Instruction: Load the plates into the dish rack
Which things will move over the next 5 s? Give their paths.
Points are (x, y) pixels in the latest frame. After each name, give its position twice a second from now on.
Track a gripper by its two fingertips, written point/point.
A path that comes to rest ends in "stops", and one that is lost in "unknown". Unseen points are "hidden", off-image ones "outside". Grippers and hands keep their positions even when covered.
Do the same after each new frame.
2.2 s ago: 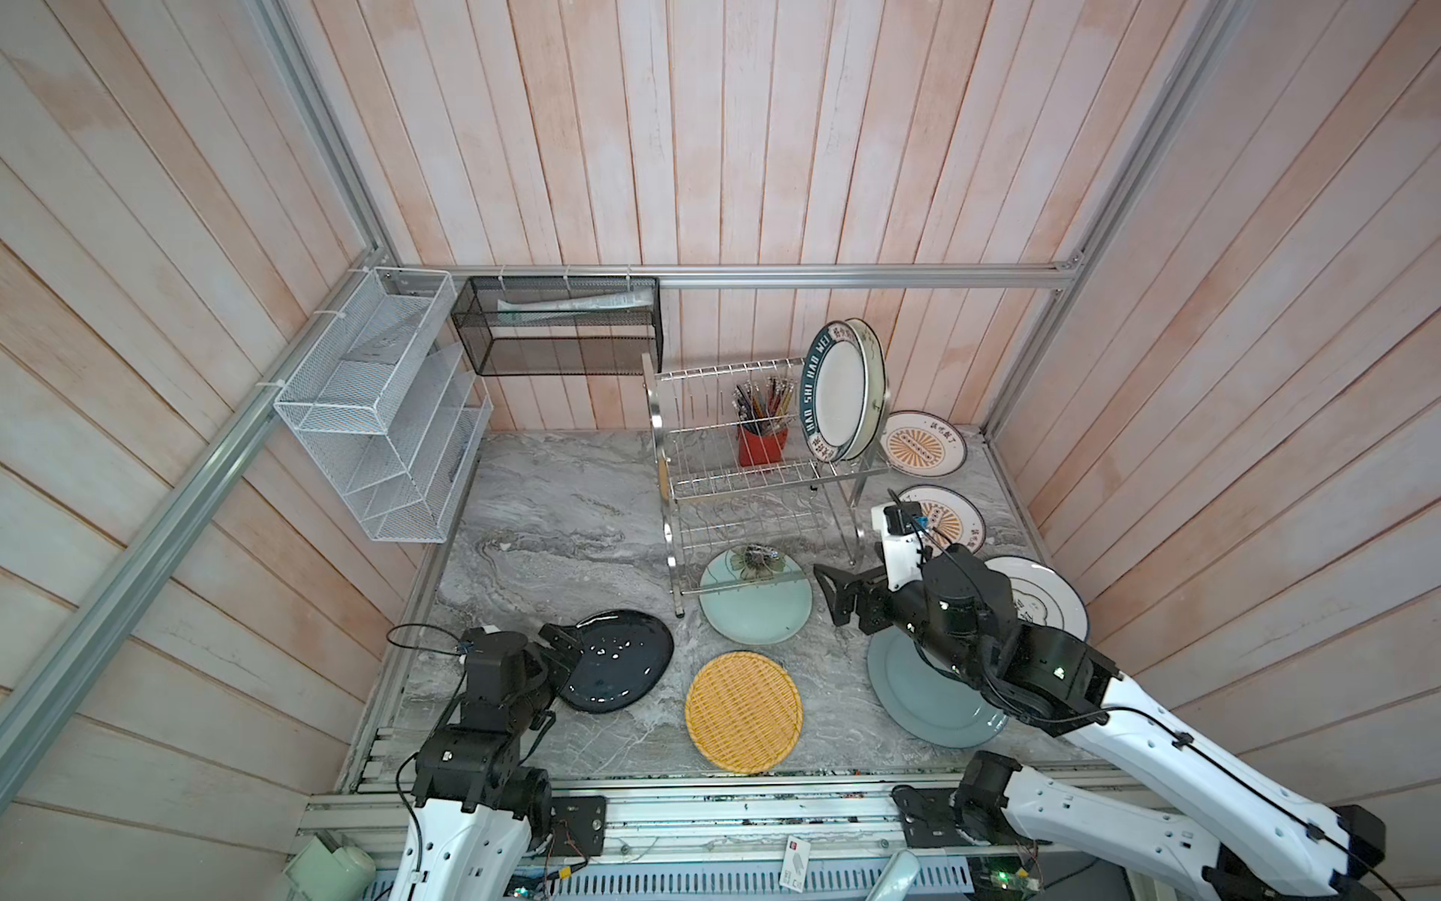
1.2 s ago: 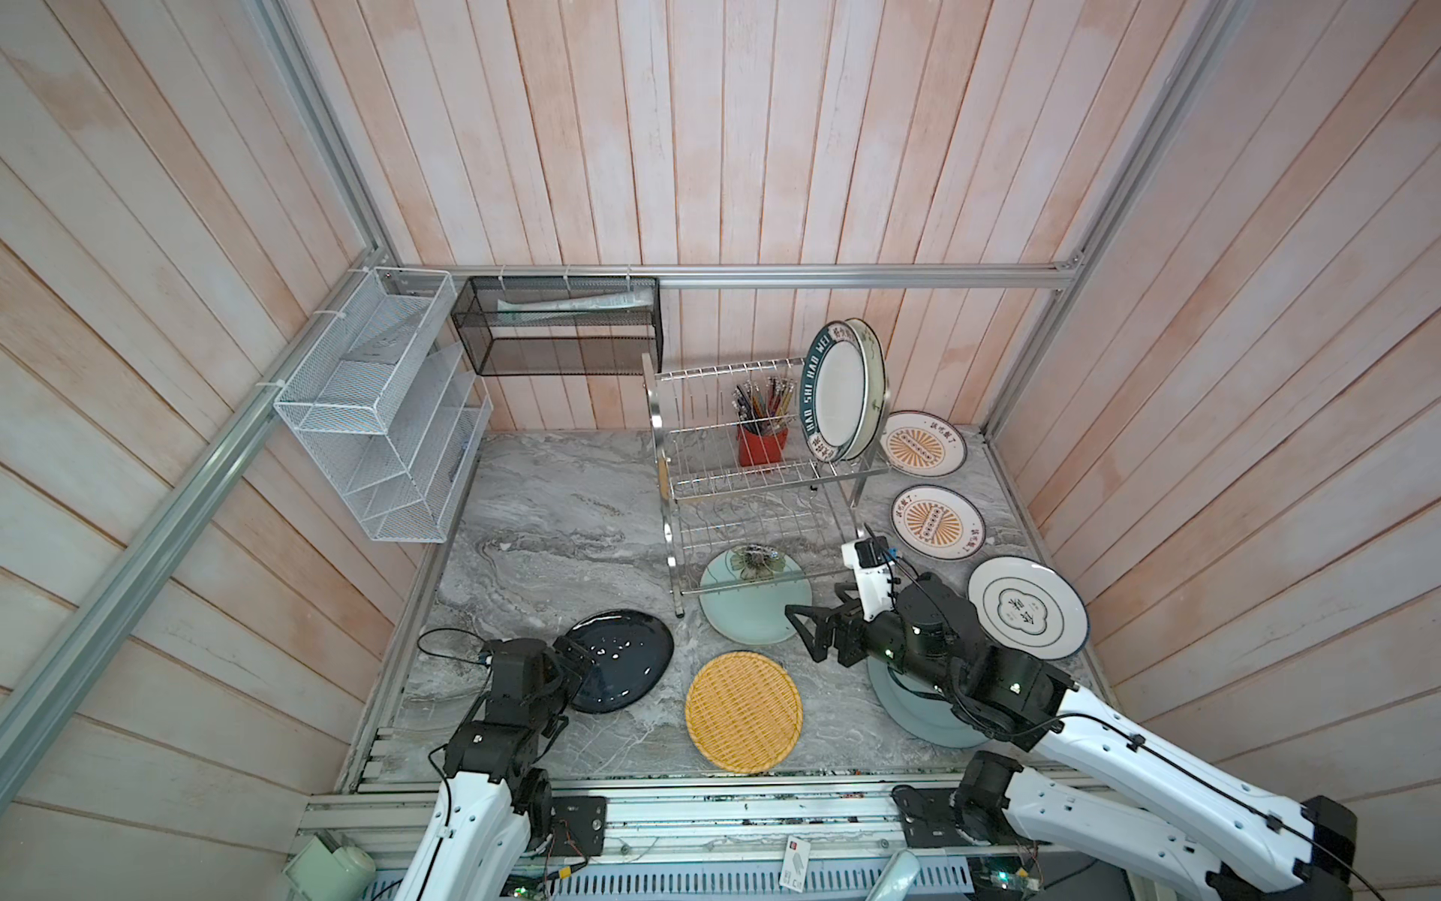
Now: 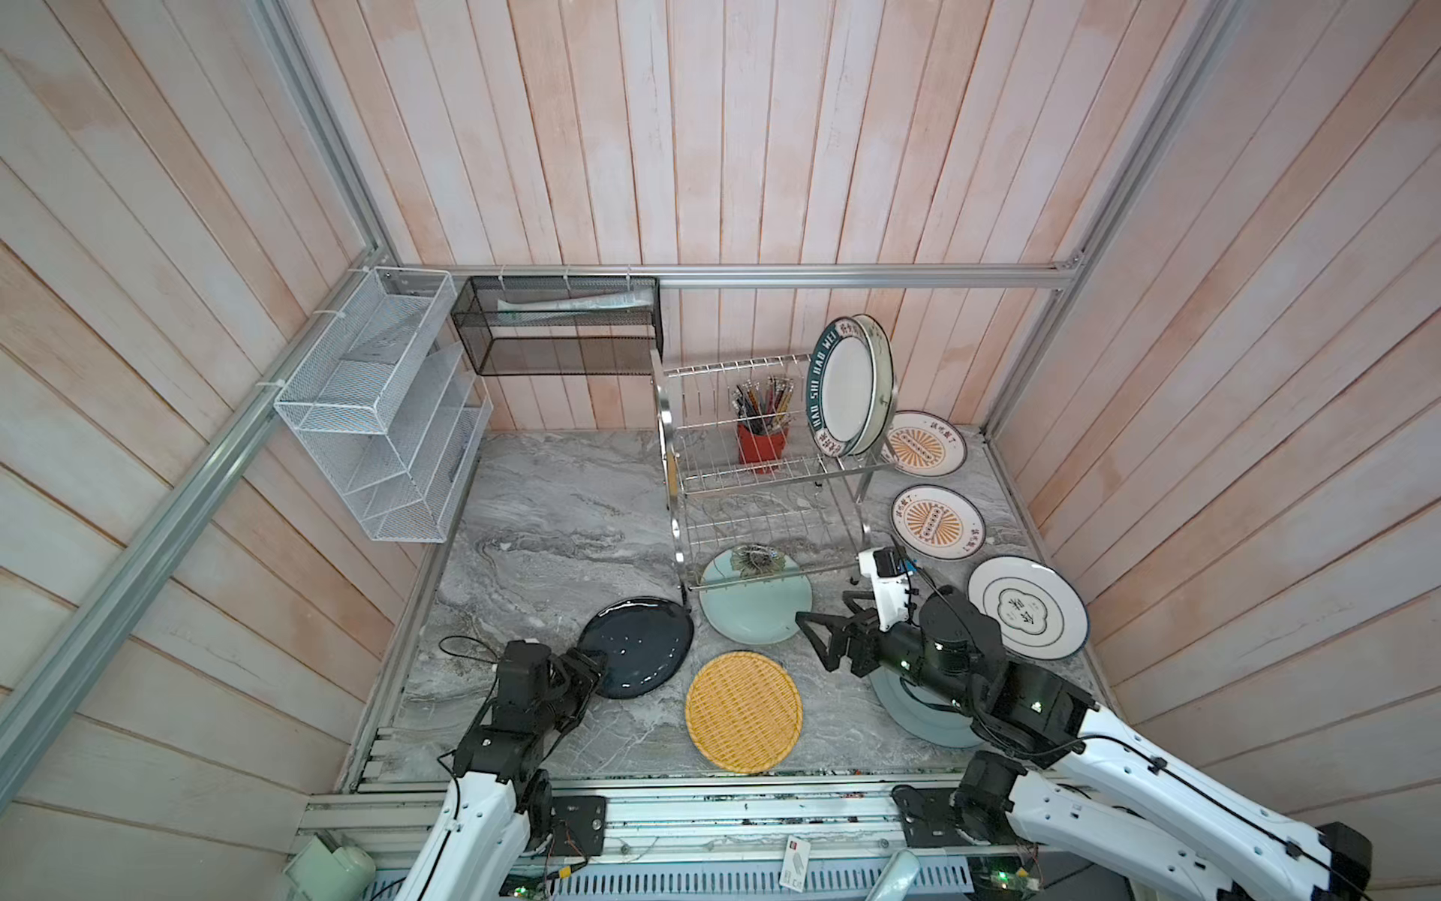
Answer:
black plate: (635, 646) (639, 637) (636, 637) (626, 646) (620, 643) (616, 628) (613, 618) stops
left gripper: (608, 655)/(601, 671) (597, 660)/(596, 669) (589, 666)/(589, 673) (581, 676)/(581, 683) (573, 678)/(573, 684) (569, 665)/(569, 672) (564, 659)/(564, 666) (562, 657)/(563, 664) (561, 655)/(563, 662) (559, 655)/(563, 663) (553, 642)/(560, 660)
right gripper: (797, 613)/(844, 595) (795, 616)/(844, 597) (791, 617)/(840, 598) (783, 617)/(833, 599) (754, 632)/(797, 622) (710, 647)/(749, 638) (673, 638)/(698, 619) (657, 629)/(676, 607) stops

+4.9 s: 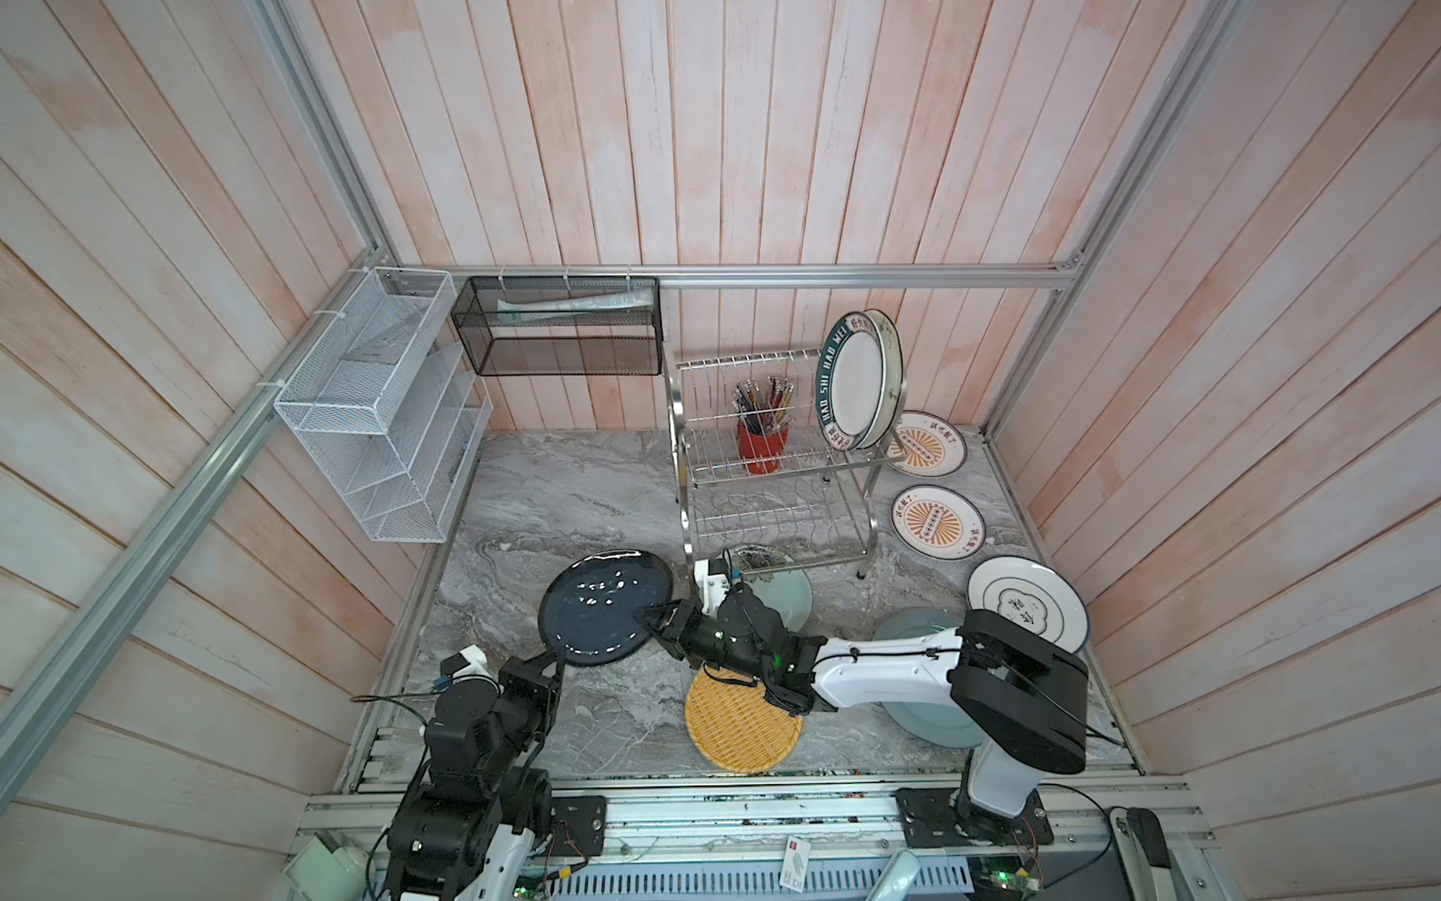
black plate: (606, 608) (662, 613) (750, 593) (809, 506) (840, 369) (849, 342) (840, 358) (829, 372) stops
left gripper: (554, 651)/(563, 667) (547, 606)/(549, 633) (584, 588)/(614, 598) (600, 581)/(642, 594) (603, 583)/(644, 608) (608, 583)/(648, 613) stops
right gripper: (655, 626)/(657, 606) (700, 624)/(696, 613) (802, 611)/(792, 601) (864, 533)/(851, 523) (880, 399)/(867, 392) (869, 374)/(856, 374) (865, 385)/(851, 385) (853, 396)/(840, 396) stops

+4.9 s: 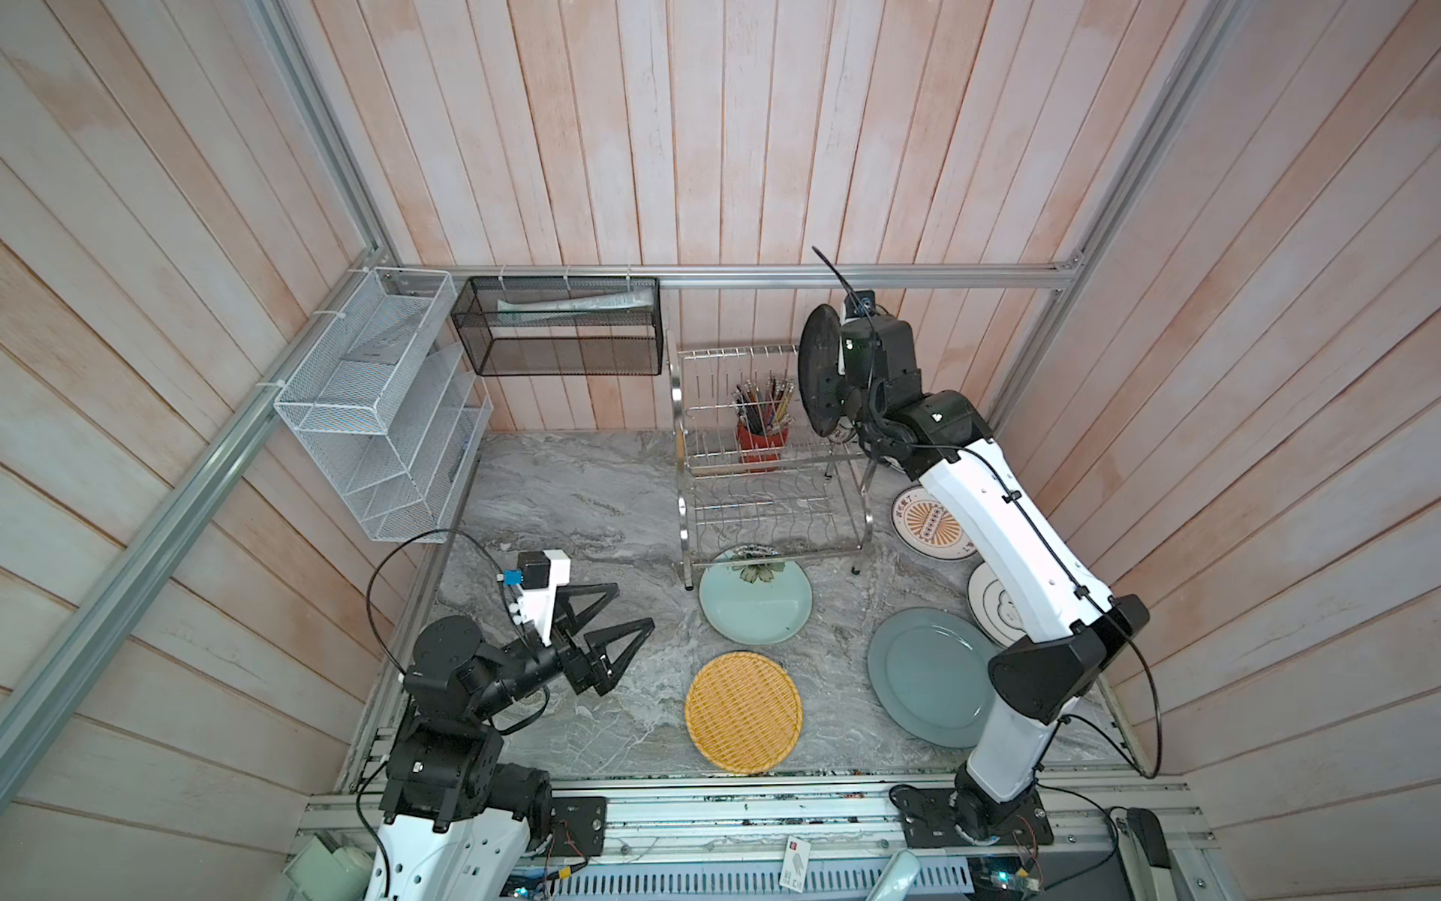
right gripper: (842, 392)/(829, 392) (849, 392)/(835, 392) (853, 388)/(839, 388) (848, 391)/(835, 391) (845, 394)/(831, 394) (850, 392)/(836, 392) (864, 394)/(838, 390) (874, 389)/(841, 380) (881, 380)/(846, 366) (887, 372)/(847, 353) (909, 421)/(879, 410)

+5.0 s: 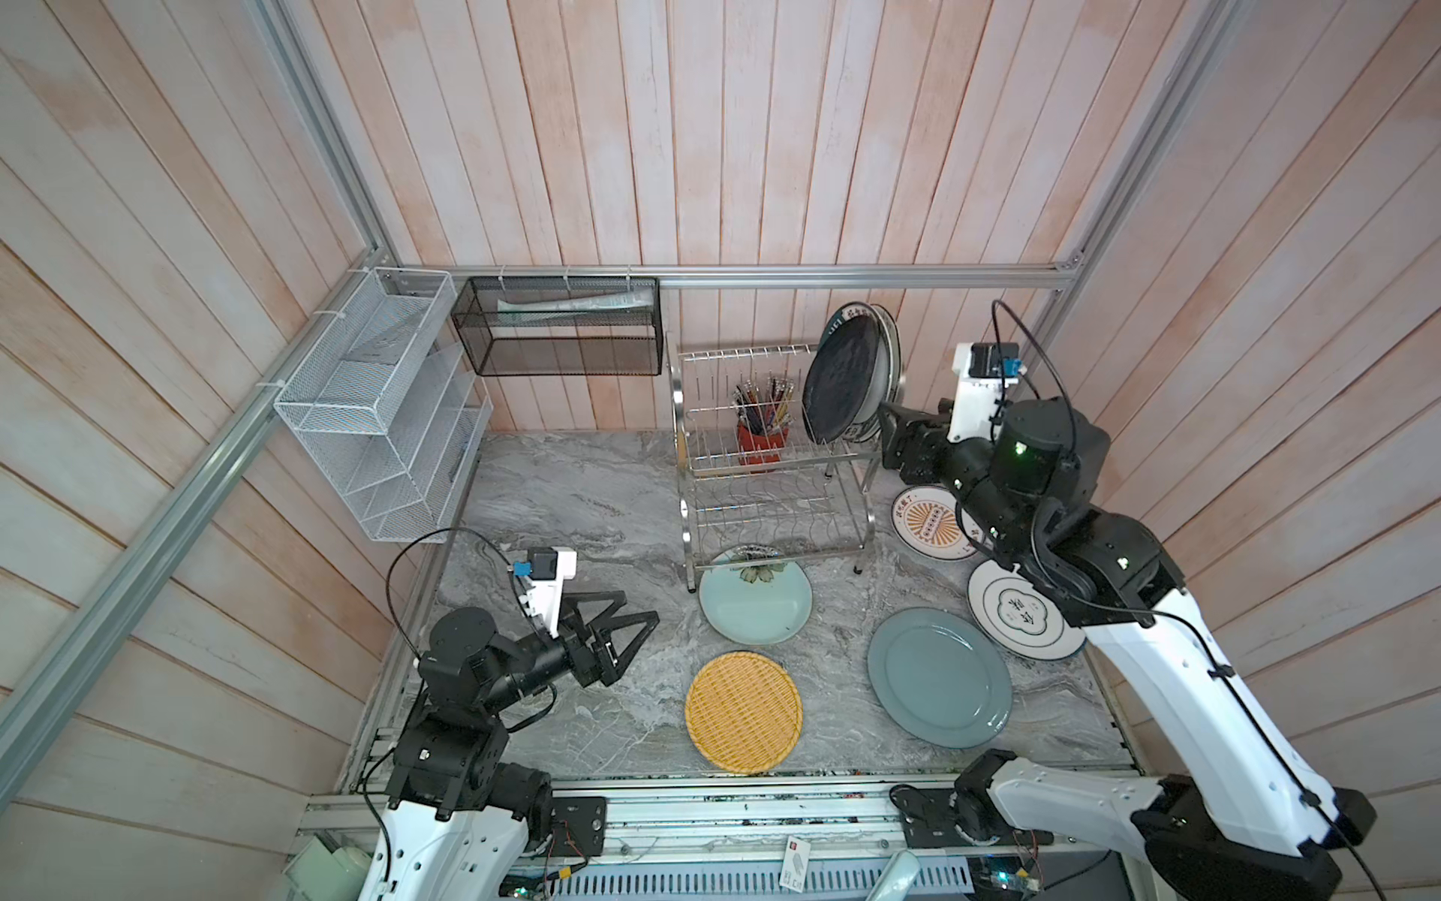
yellow woven plate: (743, 712) (743, 712) (743, 712) (743, 712) (749, 710) (749, 685) (744, 639) (739, 570) (742, 554) stops
left gripper: (624, 595)/(657, 615) (649, 632)/(672, 639) (676, 663)/(702, 683) (689, 673)/(714, 698) (705, 685)/(711, 697) (706, 672)/(704, 678) (697, 638)/(697, 643) (694, 587)/(694, 593) (698, 576)/(696, 582) stops
right gripper: (910, 414)/(880, 403) (896, 507)/(860, 503) (874, 563)/(834, 564) (860, 597)/(819, 601) (855, 600)/(815, 606) (854, 599)/(816, 602) (854, 593)/(819, 593) (848, 587)/(819, 585) (822, 585)/(798, 579) (790, 583)/(772, 574) (783, 583)/(775, 577)

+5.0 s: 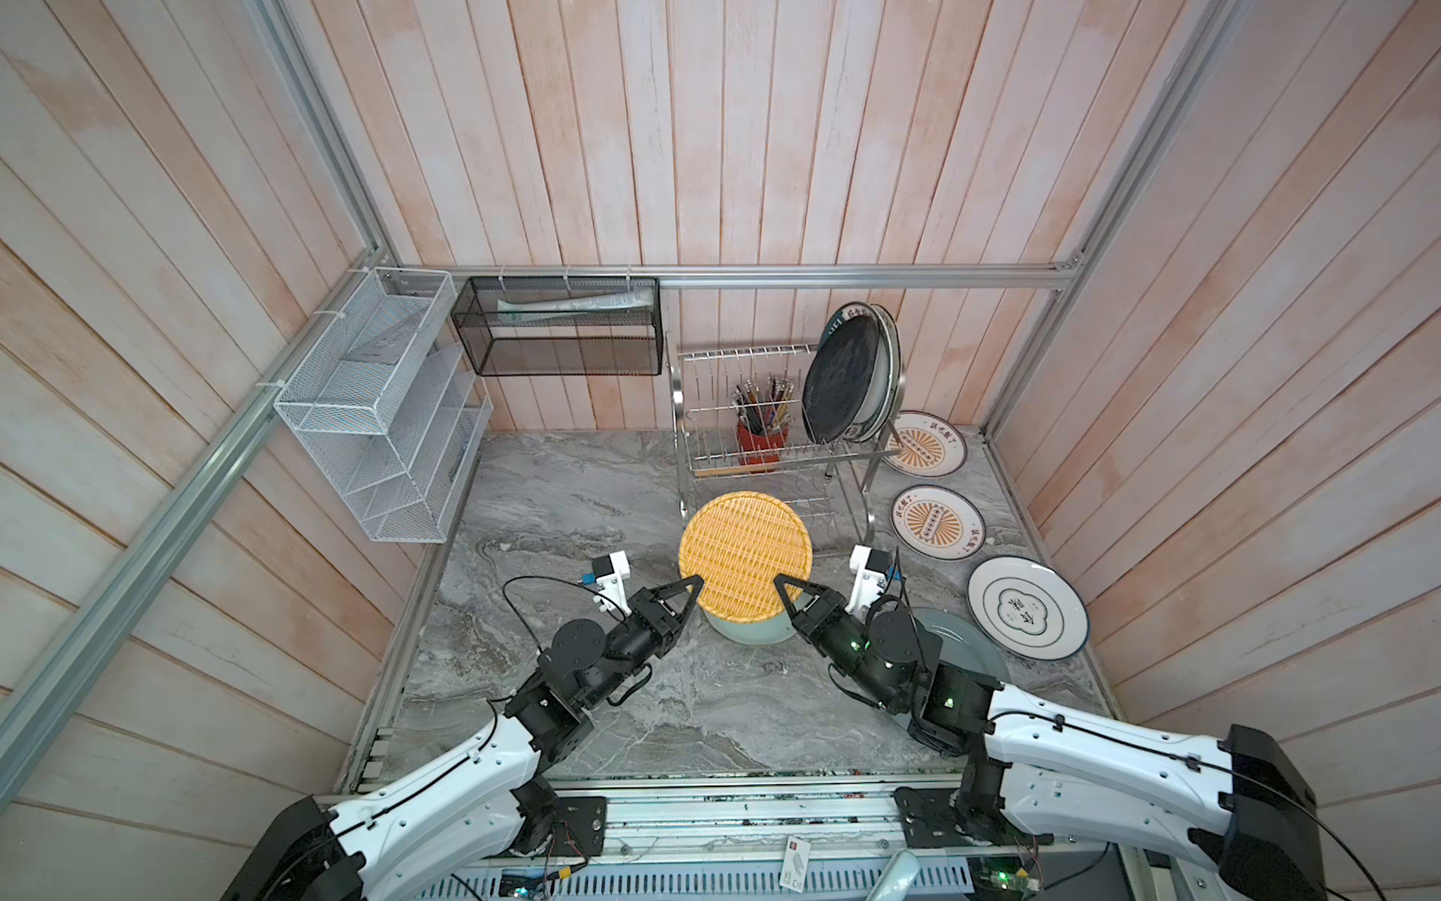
yellow woven plate: (745, 556) (788, 559) (798, 476) (808, 393) (817, 311) (808, 349) (806, 372) stops
left gripper: (700, 577)/(700, 588) (671, 574)/(666, 601) (651, 581)/(666, 609) (630, 588)/(665, 616) (610, 595)/(664, 624) (615, 598)/(667, 629) stops
right gripper: (783, 583)/(775, 577) (824, 588)/(815, 583) (830, 507)/(820, 502) (836, 426)/(824, 421) (842, 345)/(829, 340) (825, 372)/(812, 369) (819, 387)/(806, 385) stops

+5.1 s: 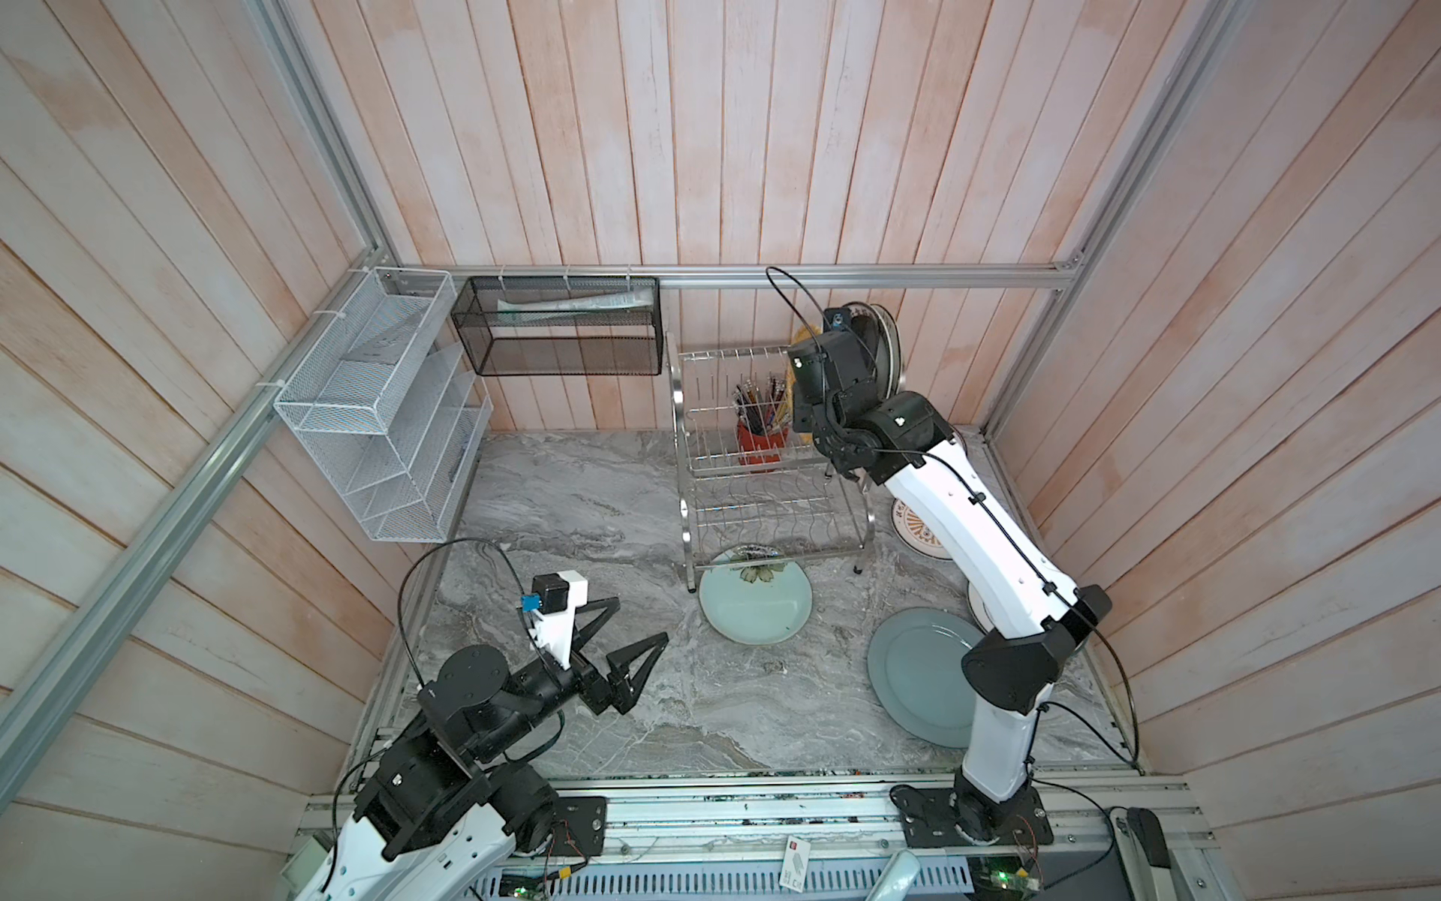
left gripper: (619, 601)/(669, 635) (619, 601)/(669, 635) (619, 601)/(669, 635) (619, 601)/(669, 635) (619, 601)/(669, 635) (619, 601)/(669, 633) (628, 605)/(675, 630) (673, 636)/(707, 649) (697, 624)/(721, 637) (722, 614)/(728, 624) (729, 613)/(729, 620)
right gripper: (815, 396)/(802, 394) (822, 392)/(799, 383) (824, 390)/(797, 378) (829, 392)/(799, 383) (838, 394)/(808, 385) (847, 389)/(813, 378) (872, 402)/(836, 390) (900, 533)/(848, 538) (891, 580)/(842, 587) (882, 591)/(834, 600) (877, 600)/(832, 607)

